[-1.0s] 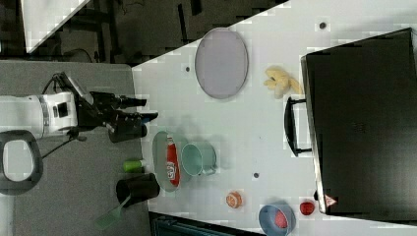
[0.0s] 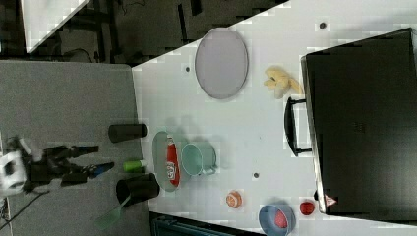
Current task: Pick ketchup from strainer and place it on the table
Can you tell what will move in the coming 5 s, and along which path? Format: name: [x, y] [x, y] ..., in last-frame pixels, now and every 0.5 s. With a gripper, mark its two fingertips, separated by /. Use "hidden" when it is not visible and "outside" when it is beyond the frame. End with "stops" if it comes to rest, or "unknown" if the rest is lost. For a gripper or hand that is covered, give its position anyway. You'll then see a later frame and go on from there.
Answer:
red ketchup bottle: [173, 163] [173, 163] [173, 163] [173, 163] [173, 163] [173, 164] [153, 162] [145, 154] [168, 129] [192, 124] [218, 130]
black robot gripper: [98, 149]/[114, 165] [115, 154]/[128, 163] [132, 160]/[142, 161] [162, 162]/[171, 162] [170, 164]/[177, 165] [176, 166]/[181, 168] [156, 167]/[162, 168] [148, 160]/[155, 161] [171, 135]/[179, 136] [196, 130]/[204, 132] [222, 135]/[229, 138]

